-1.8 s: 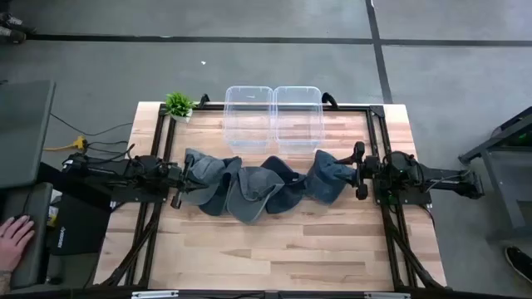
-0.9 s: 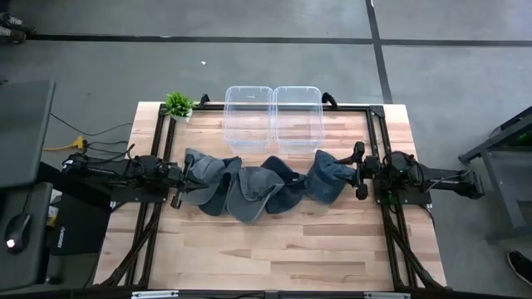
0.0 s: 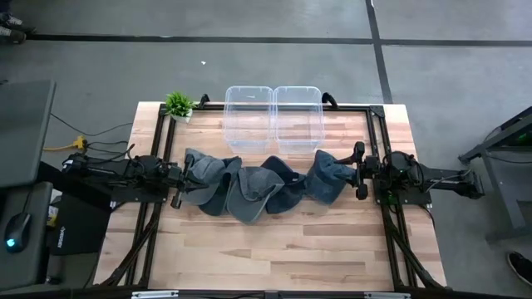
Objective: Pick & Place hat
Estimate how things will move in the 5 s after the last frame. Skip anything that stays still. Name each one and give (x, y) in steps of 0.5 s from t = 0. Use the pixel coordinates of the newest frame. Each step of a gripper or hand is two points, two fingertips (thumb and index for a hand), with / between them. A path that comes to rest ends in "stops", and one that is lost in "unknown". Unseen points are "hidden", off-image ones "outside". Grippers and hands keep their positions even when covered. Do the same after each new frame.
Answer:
human hand: outside (218, 297)/(226, 278) (218, 297)/(227, 283) (214, 297)/(226, 289) (212, 297)/(225, 290) (212, 297)/(225, 289) (214, 297)/(226, 288) (215, 297)/(226, 287) outside outside outside

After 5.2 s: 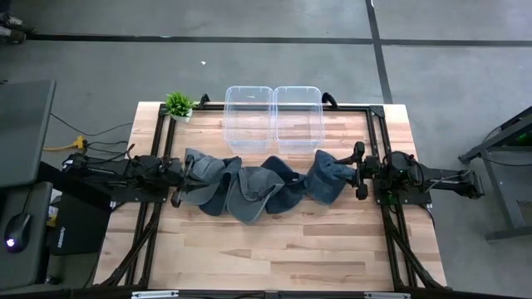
robot's left gripper: (209, 185)/(209, 185) (210, 177)/(210, 177) (208, 156)/(210, 166) (194, 138)/(202, 149) (178, 137)/(191, 145) (175, 149)/(190, 154) (187, 158)/(202, 164) (190, 159)/(204, 166) (189, 163)/(203, 170) (193, 166)/(203, 171) (197, 169)/(198, 170)

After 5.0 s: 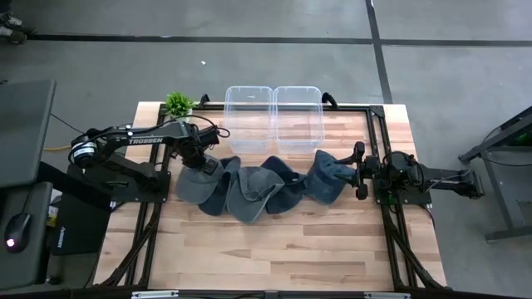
grey baseball cap: (199, 177) (200, 171) (200, 164) (204, 157) (221, 142) (234, 137) (244, 143) (249, 147) (256, 146) stops
robot's left gripper: (197, 169)/(198, 170) (192, 166)/(192, 166) (193, 158)/(193, 158) (196, 149)/(196, 149) (215, 137)/(215, 137) (231, 132)/(231, 132) (238, 139)/(238, 139) (242, 141)/(242, 141) (250, 141)/(250, 141) stops
robot's right gripper: (334, 175)/(334, 163) (334, 175)/(334, 163) (334, 175)/(334, 163) (334, 175)/(334, 163) (334, 175)/(334, 163) (334, 175)/(334, 163) (339, 170)/(339, 157) (340, 163)/(341, 151) (329, 148)/(333, 137) (301, 163)/(303, 151) (275, 152)/(277, 139)

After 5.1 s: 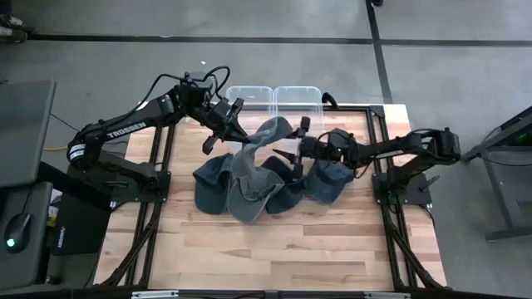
grey baseball cap: (259, 145) (259, 146) (258, 146) (258, 147) (257, 143) (257, 139) (263, 107) (261, 88) (252, 88) (253, 90) (251, 98)
robot's left gripper: (250, 141)/(250, 141) (250, 141)/(250, 141) (250, 141)/(250, 141) (250, 141)/(250, 141) (254, 134)/(253, 136) (247, 101)/(247, 116) (229, 96)/(233, 111) (220, 99)/(224, 113) (209, 107)/(214, 120) (210, 111)/(215, 124) (210, 112)/(215, 124)
robot's right gripper: (272, 150)/(274, 138) (267, 150)/(268, 136) (266, 146)/(267, 137) (267, 141)/(267, 140) (267, 140)/(267, 139) (268, 136)/(268, 136) (272, 111)/(272, 111) (272, 96)/(272, 96) stops

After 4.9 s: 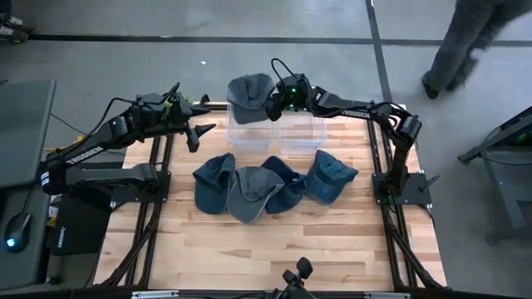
robot's left gripper: (210, 111)/(215, 124) (210, 112)/(215, 124) (212, 125)/(215, 137) (216, 146)/(218, 157) (218, 160)/(222, 171) (224, 168)/(228, 181) (227, 171)/(231, 183) stops
robot's right gripper: (268, 99)/(271, 96) (272, 97)/(275, 94) (280, 132)/(281, 127) (283, 164)/(283, 159) (287, 184)/(286, 179) (285, 191)/(282, 181) (279, 194)/(276, 180) (275, 196)/(271, 182) (274, 194)/(271, 186) (273, 191)/(273, 190) (272, 190)/(272, 189)

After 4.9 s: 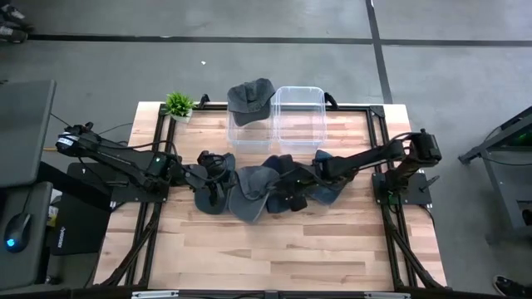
grey baseball cap: (254, 192) (260, 189) (259, 175) (256, 160) (253, 147) (250, 146) (246, 147) (244, 148) stops
robot's left gripper: (230, 172)/(235, 183) (229, 162)/(235, 173) (224, 148)/(232, 157) (211, 132)/(223, 139) (210, 120)/(221, 125) (218, 113)/(225, 120) (221, 117)/(222, 126) (227, 122)/(226, 130) (227, 130)/(224, 137) (231, 136)/(227, 144) (232, 135)/(230, 142)
robot's right gripper: (273, 188)/(273, 188) (270, 184)/(270, 184) (265, 175)/(265, 175) (264, 158)/(263, 157) (260, 148)/(260, 148) (258, 148)/(258, 148) (254, 147)/(254, 147) (252, 147)/(252, 147) (250, 147)/(250, 147) (247, 145)/(247, 145) (246, 144)/(246, 144)

